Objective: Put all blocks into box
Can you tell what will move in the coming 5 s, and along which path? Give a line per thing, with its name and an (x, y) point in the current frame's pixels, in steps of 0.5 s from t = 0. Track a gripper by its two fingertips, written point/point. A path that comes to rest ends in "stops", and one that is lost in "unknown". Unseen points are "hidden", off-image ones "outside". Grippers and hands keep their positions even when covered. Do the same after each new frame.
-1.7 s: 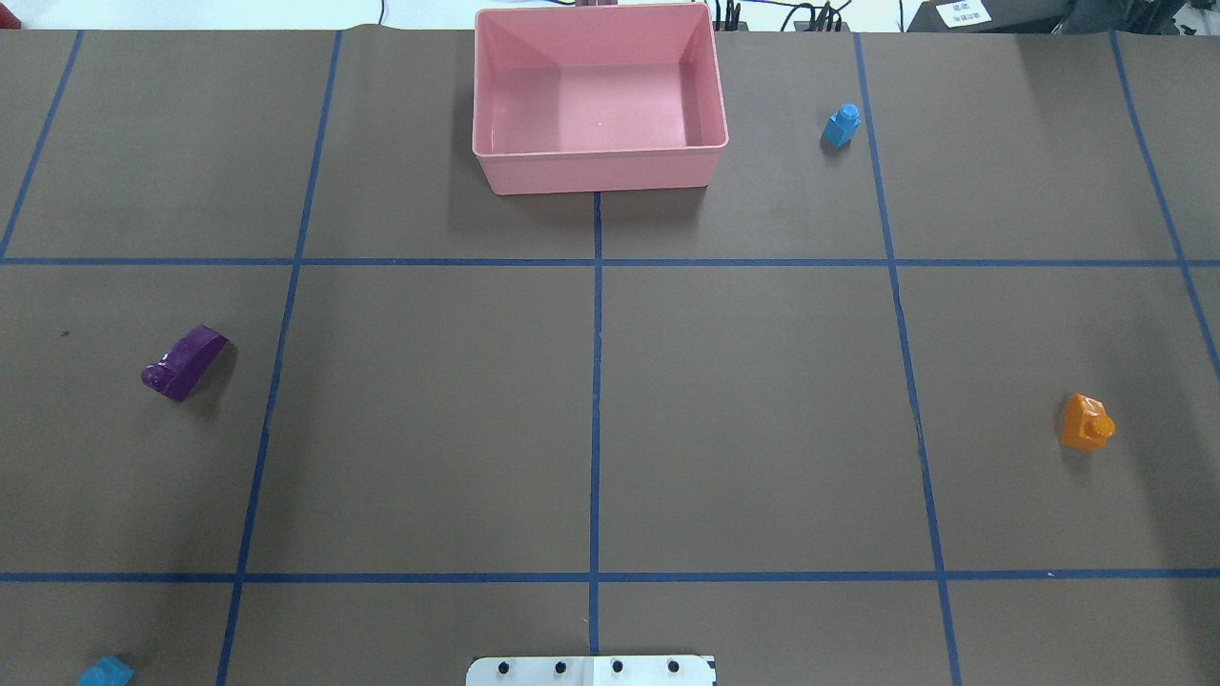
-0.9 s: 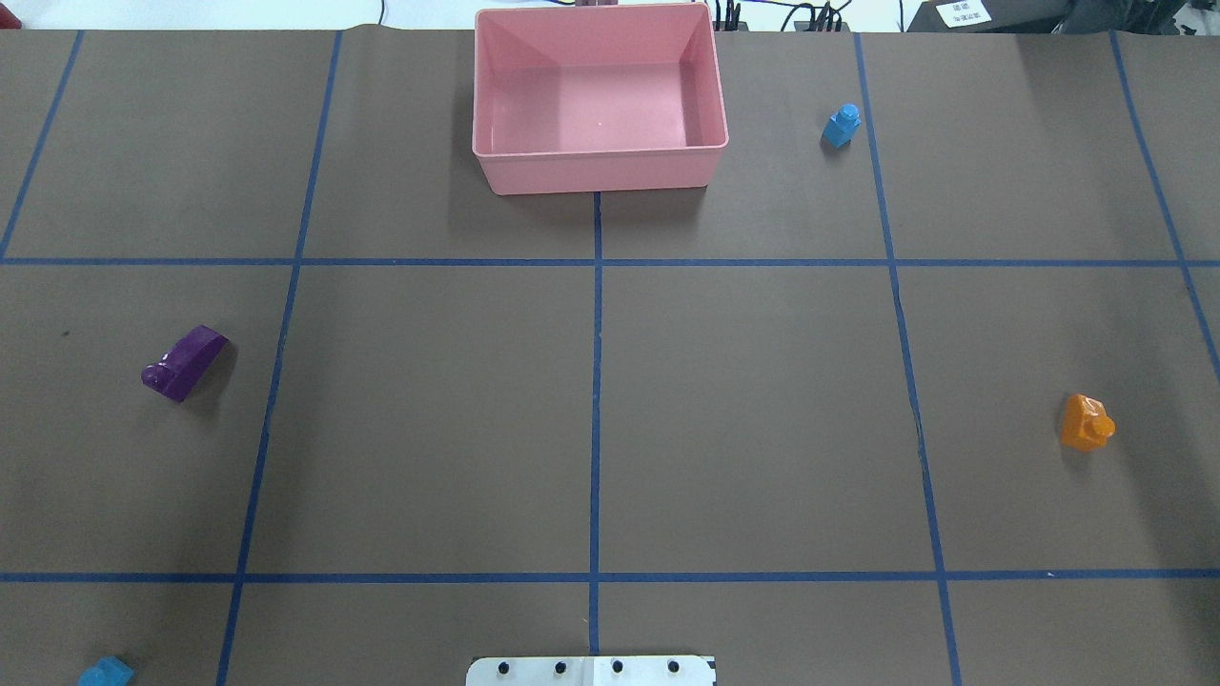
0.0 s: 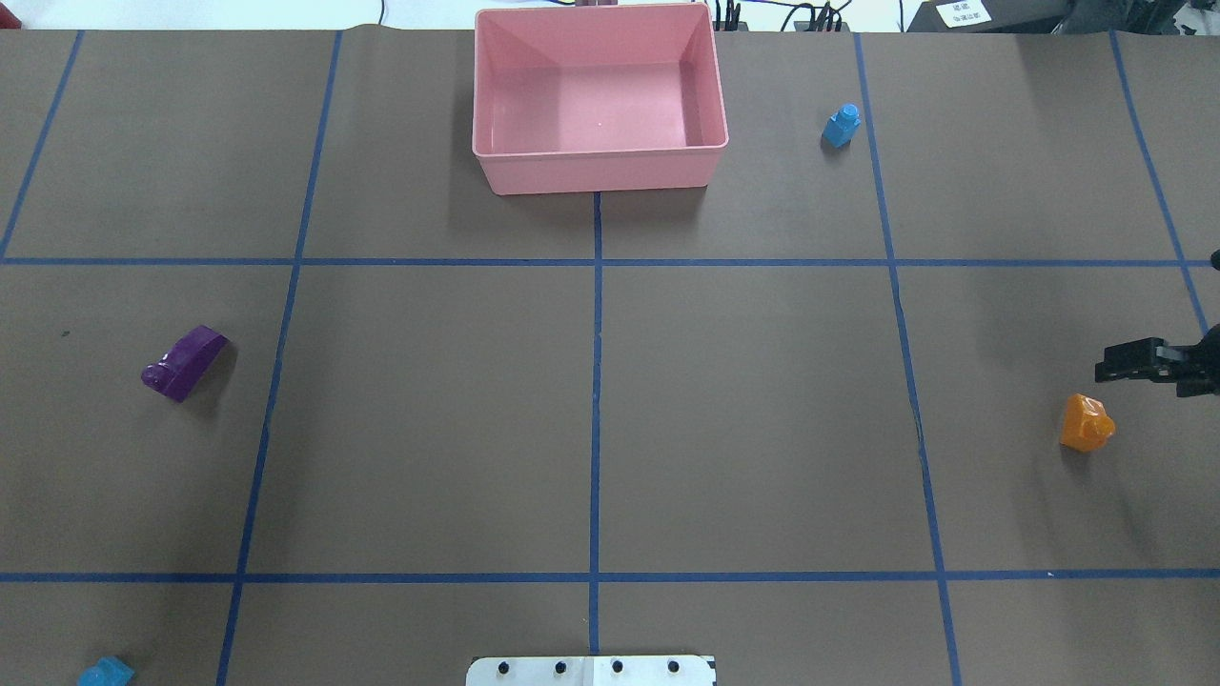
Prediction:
orange block: (1087, 423) (1087, 423) (1084, 422) (1069, 402) (1014, 336) (871, 214) (743, 109) (688, 68) (679, 78) (667, 98) (656, 119)
robot's right gripper: (1104, 371)/(1181, 384) (1068, 398)/(1139, 412) (1055, 415)/(1115, 430) (1061, 412)/(1086, 419) (1007, 334)/(1030, 342) (855, 208)/(880, 215) (722, 102)/(748, 109) (674, 66)/(699, 70) (668, 73)/(694, 78) (642, 57)/(707, 68) (650, 50)/(725, 61)

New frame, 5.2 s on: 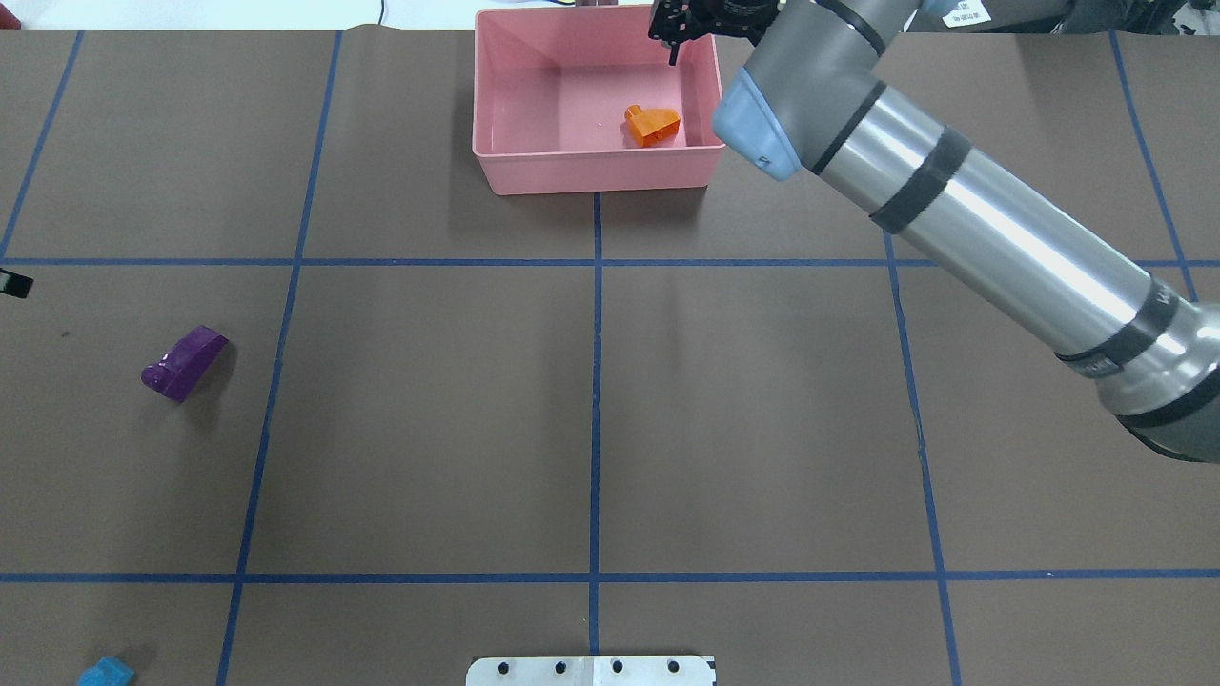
purple block: (185, 362) (185, 362) (185, 362) (188, 364) (238, 333) (296, 296) (390, 234) (512, 151) (537, 111) (529, 133) (526, 145)
robot's left gripper: outside/(22, 289) (95, 309)/(152, 337) (142, 338)/(195, 369) (159, 357)/(201, 383) (179, 364)/(199, 375) (257, 318)/(280, 320) (392, 240)/(418, 235) (502, 163)/(528, 155) (512, 105)/(536, 97) (504, 94)/(546, 83) (479, 116)/(546, 97)
robot's right gripper: (680, 63)/(758, 73) (840, 169)/(925, 170) (902, 210)/(987, 207) (904, 211)/(990, 209) (904, 212)/(990, 209) (899, 211)/(985, 208) (887, 203)/(971, 200) (881, 204)/(965, 199) (881, 208)/(964, 203) stops

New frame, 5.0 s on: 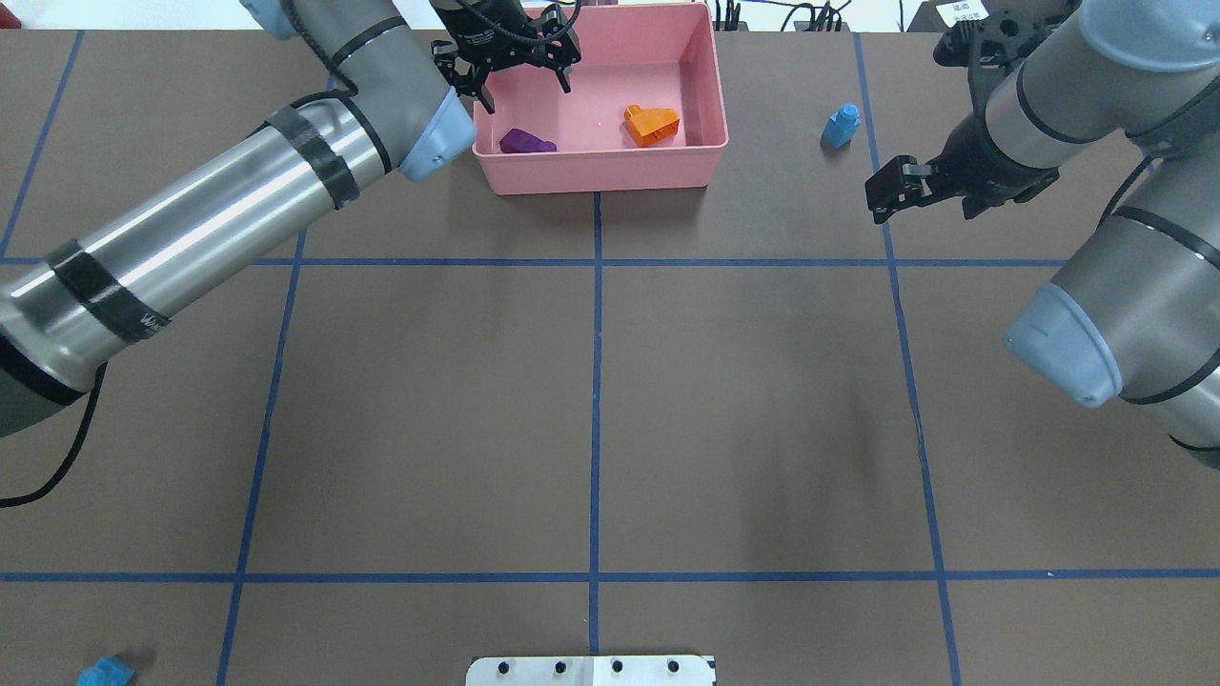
small blue block: (841, 126) (841, 126) (841, 126) (841, 126) (841, 126) (841, 126) (843, 114) (836, 76) (770, 20) (685, 31) (611, 73)
robot's left gripper: (477, 117)/(544, 98) (376, 176)/(441, 167) (265, 247)/(328, 251) (252, 257)/(315, 262) stops
robot's right gripper: (879, 216)/(962, 212) (883, 212)/(962, 203) (840, 160)/(908, 152) (819, 117)/(882, 110) (822, 115)/(881, 107) (819, 131)/(869, 124) (827, 126)/(857, 121) (829, 79)/(852, 77) (765, 10)/(789, 15) outside/(692, 12) outside/(687, 24)

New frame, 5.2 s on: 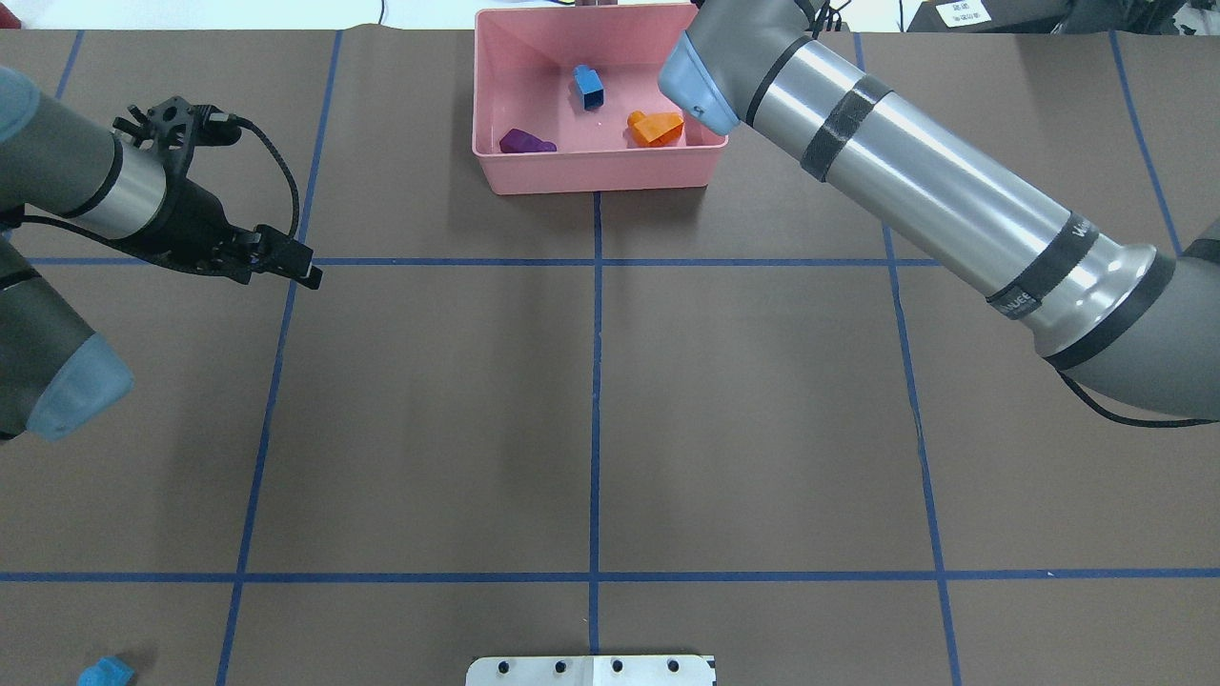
long blue block: (103, 676) (103, 676) (103, 676) (103, 676) (103, 676) (103, 676) (103, 676) (115, 680) (146, 635) (240, 520) (320, 403)
robot's left gripper: (251, 276)/(314, 281) (215, 370)/(279, 381) (156, 486)/(223, 508) (91, 564)/(160, 595) (73, 618)/(138, 656) (67, 678)/outside outside outside (128, 635)/(153, 647) (231, 504)/(258, 509) (340, 345)/(370, 345)
robot's right gripper: outside/(695, 24) (691, 30)/(771, 47) (853, 99)/(942, 101) (1053, 210)/(1150, 198) (1212, 322)/outside outside outside outside outside outside outside

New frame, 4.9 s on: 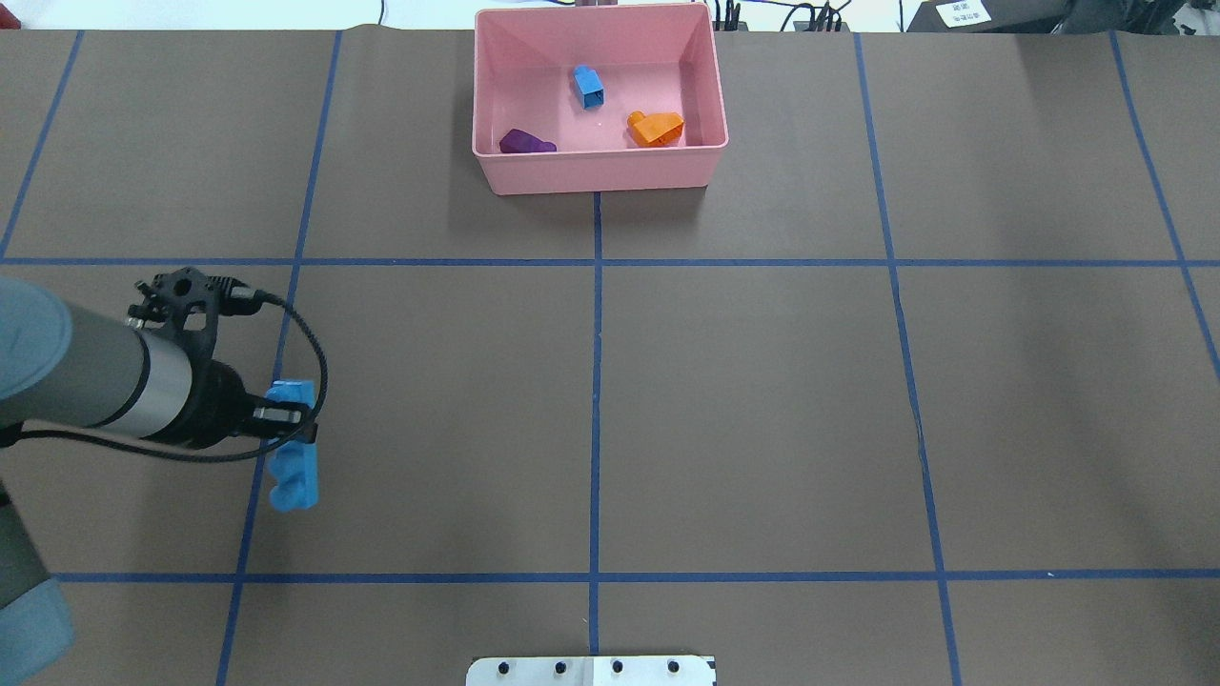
long blue block: (292, 444) (406, 281) (520, 118) (566, 63) (553, 134) stops
robot's left gripper: (315, 383)/(344, 383) (420, 229)/(449, 224) (507, 92)/(534, 82) (537, 47)/(563, 36) (510, 83)/(583, 62) (301, 178)/(378, 188) (24, 208)/(95, 245) outside/(1, 261) outside stops

